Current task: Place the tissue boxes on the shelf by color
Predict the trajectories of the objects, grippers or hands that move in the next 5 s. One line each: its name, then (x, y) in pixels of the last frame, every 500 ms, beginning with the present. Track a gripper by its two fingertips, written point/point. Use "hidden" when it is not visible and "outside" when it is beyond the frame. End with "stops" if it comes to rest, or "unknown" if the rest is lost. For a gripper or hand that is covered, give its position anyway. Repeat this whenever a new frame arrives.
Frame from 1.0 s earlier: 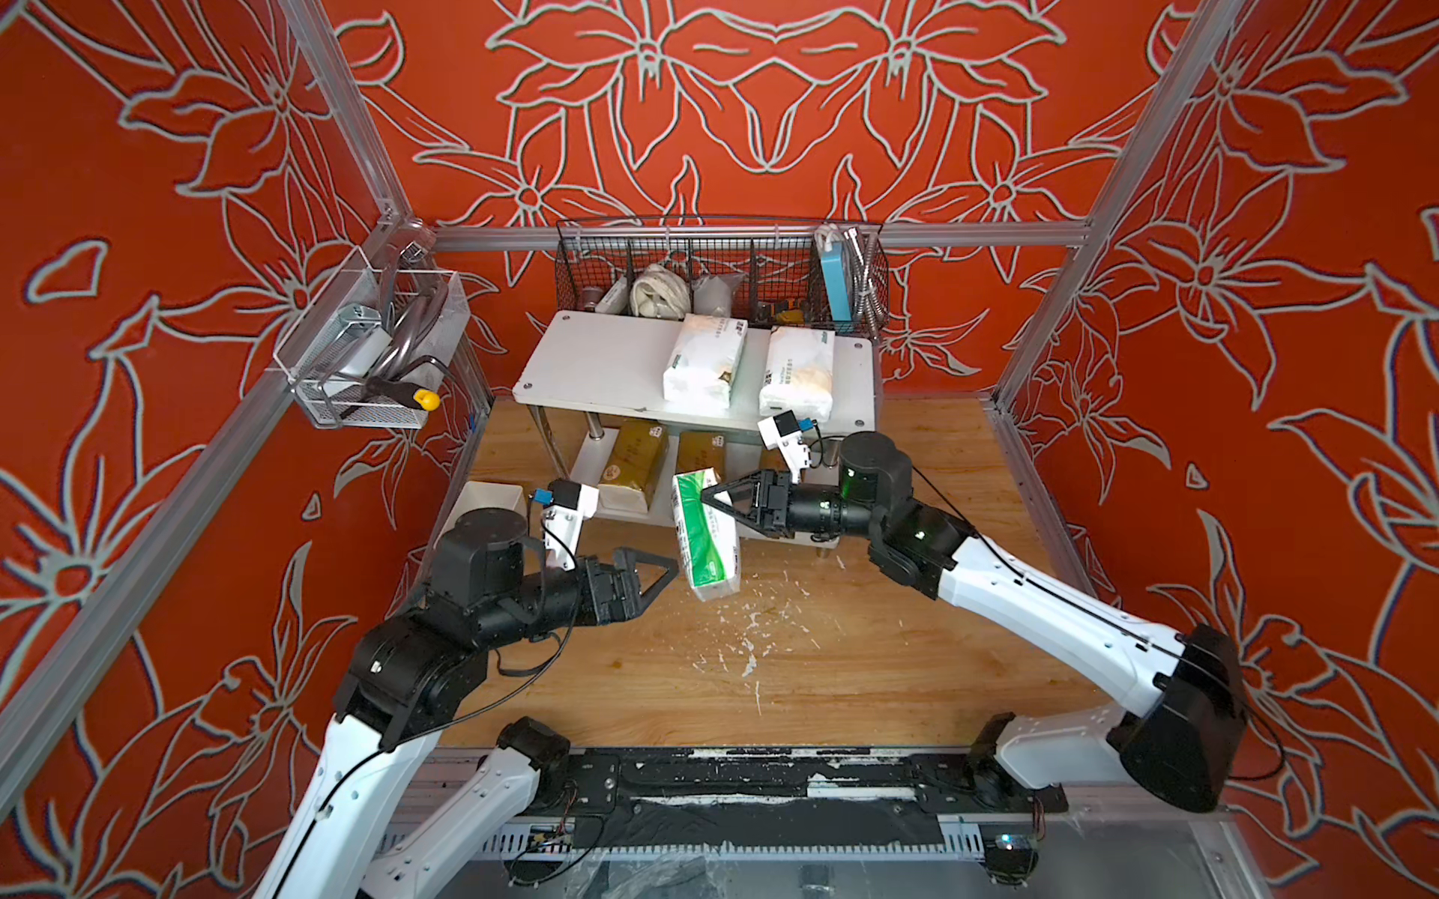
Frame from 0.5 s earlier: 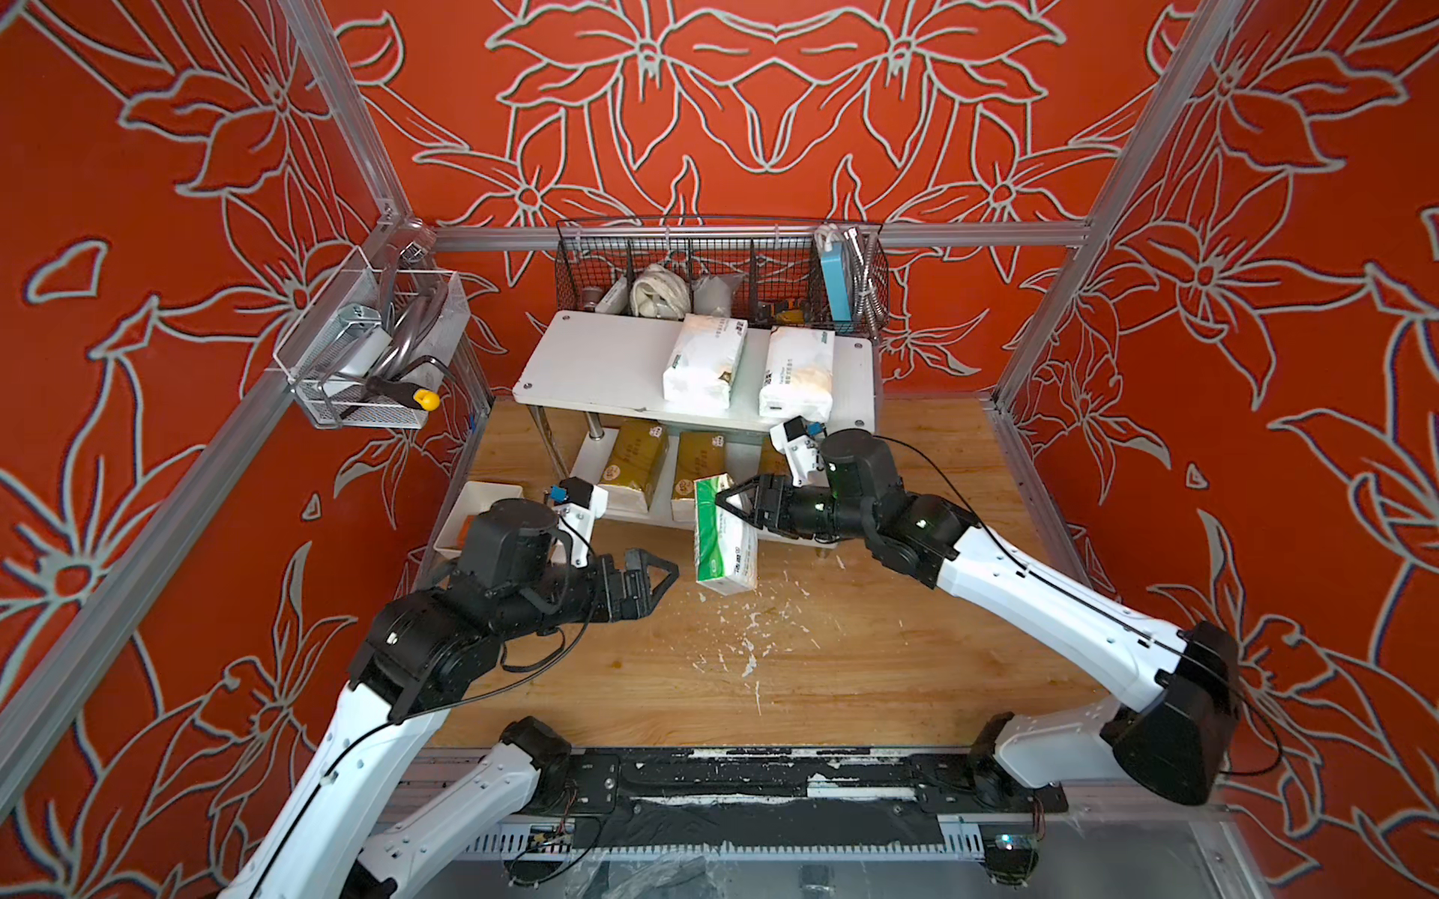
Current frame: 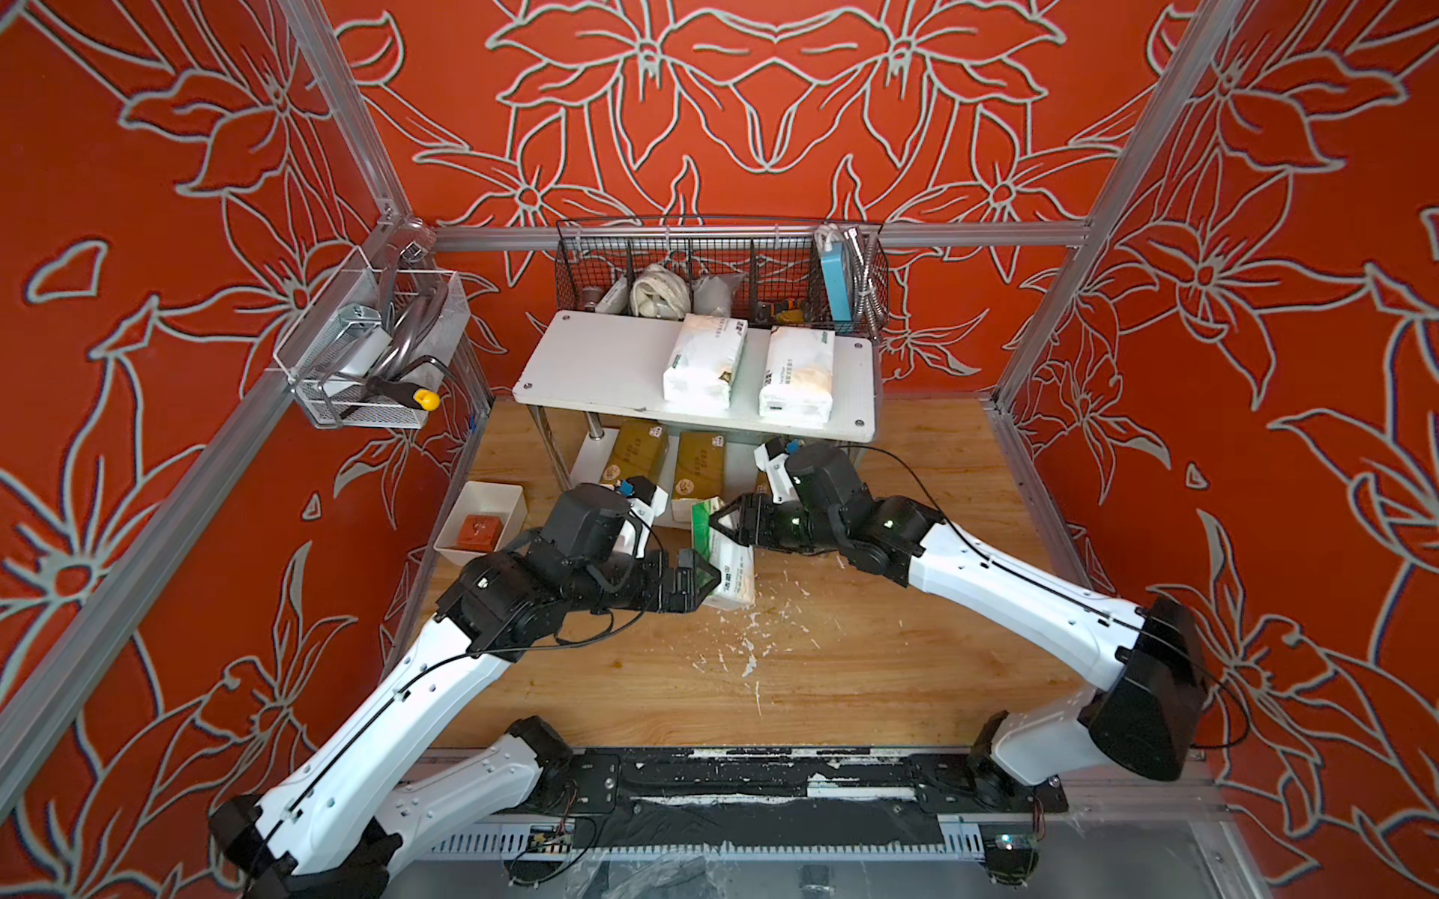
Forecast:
white and green tissue pack: (722, 555) (719, 546) (717, 546) (693, 531) (654, 455) (611, 340) (586, 306) (600, 325) (617, 351) stops
robot's left gripper: (664, 577)/(719, 578) (678, 580)/(732, 579) (695, 576)/(732, 573) (687, 576)/(713, 573) (636, 498)/(668, 496) (606, 372)/(633, 360) (587, 333)/(600, 315) (590, 355)/(601, 333) (595, 376)/(607, 344) (566, 378)/(592, 339) (556, 396)/(588, 358)
robot's right gripper: (712, 522)/(737, 527) (710, 516)/(735, 521) (710, 516)/(735, 521) (715, 500)/(758, 508) (779, 530)/(817, 535) (795, 557)/(835, 561) (808, 574)/(850, 576) stops

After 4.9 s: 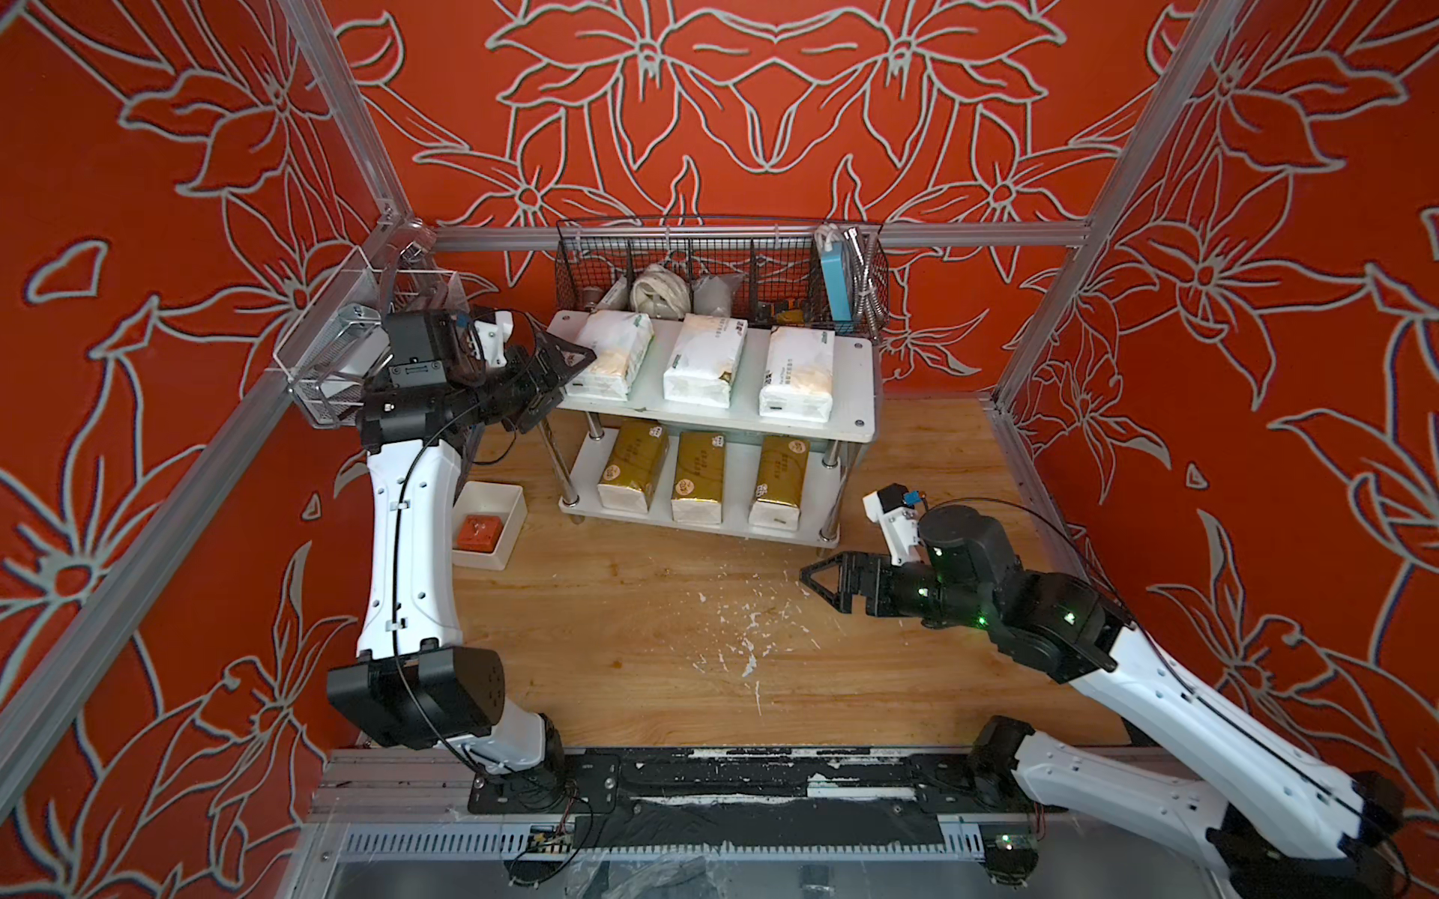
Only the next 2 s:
robot's left gripper: (563, 394)/(592, 356) (531, 403)/(581, 380) (541, 491)/(602, 491) (545, 541)/(602, 540) (571, 547)/(623, 549)
robot's right gripper: (804, 576)/(848, 578) (830, 553)/(884, 553) (943, 508)/(1015, 523) (976, 534)/(1044, 550) (936, 536)/(997, 543)

